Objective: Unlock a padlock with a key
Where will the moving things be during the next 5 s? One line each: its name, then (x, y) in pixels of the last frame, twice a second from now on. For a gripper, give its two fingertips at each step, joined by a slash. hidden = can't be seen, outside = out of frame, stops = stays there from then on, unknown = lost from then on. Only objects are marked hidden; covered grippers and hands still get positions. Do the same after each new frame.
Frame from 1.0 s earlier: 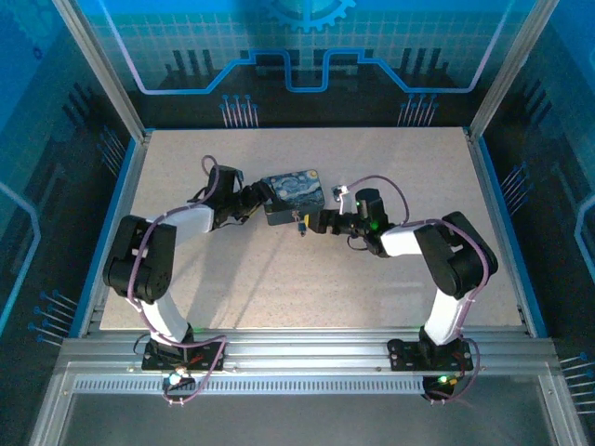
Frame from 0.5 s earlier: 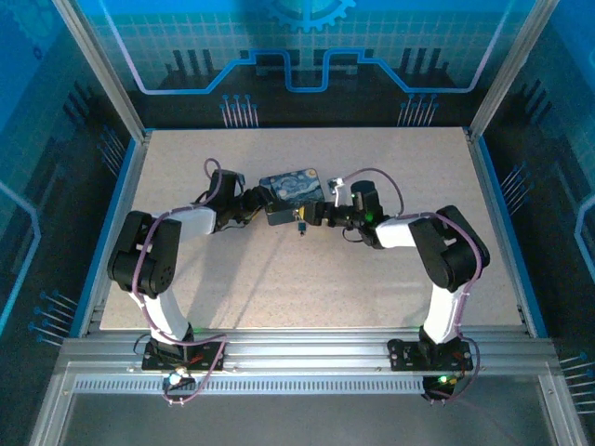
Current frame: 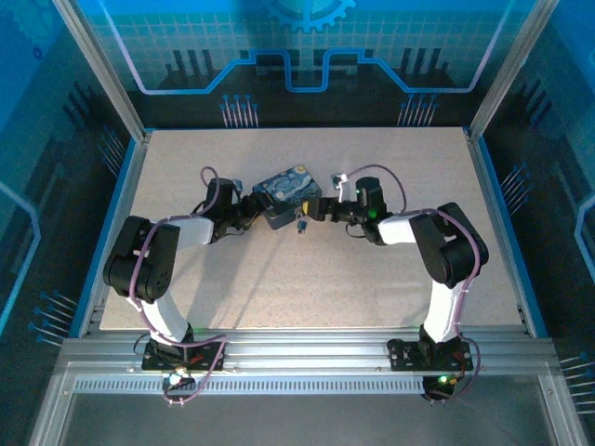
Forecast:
robot's right gripper: (306, 202)/(319, 203) (309, 209)/(318, 211) (304, 210)/(311, 212) (302, 214)/(307, 216) (300, 214)/(304, 216) (301, 216)/(302, 216) (302, 215)/(302, 215) (300, 212)/(304, 215) (298, 212)/(302, 215) stops

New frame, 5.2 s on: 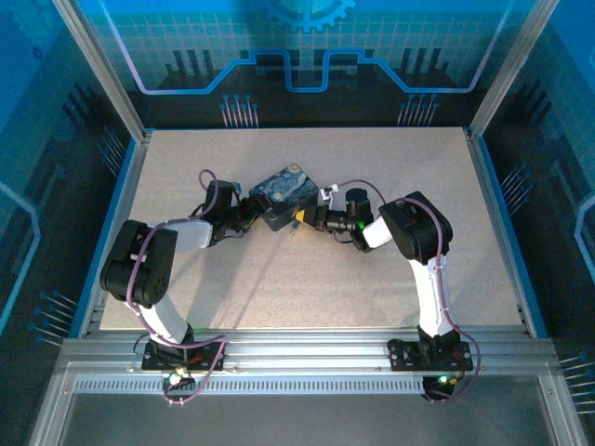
small blue padlock with key: (297, 221) (303, 219) (312, 217) (320, 217) (330, 230) (344, 262) (346, 278) stops
robot's left gripper: (258, 213)/(269, 202) (260, 215)/(271, 205) (259, 216)/(271, 205) (247, 210)/(264, 198) (220, 204)/(245, 190) (217, 215)/(242, 201) (216, 218)/(241, 204) (215, 218)/(241, 204) (196, 208)/(223, 193) (167, 205)/(200, 191) (180, 208)/(213, 202)
robot's right gripper: (298, 214)/(298, 214) (308, 211)/(308, 211) (319, 210)/(319, 210) (324, 205)/(324, 205) (331, 218)/(331, 218) (347, 255)/(347, 255) (345, 271)/(348, 272) (345, 261)/(353, 262) (370, 219)/(386, 220) (396, 207)/(428, 210) (393, 206)/(424, 207)

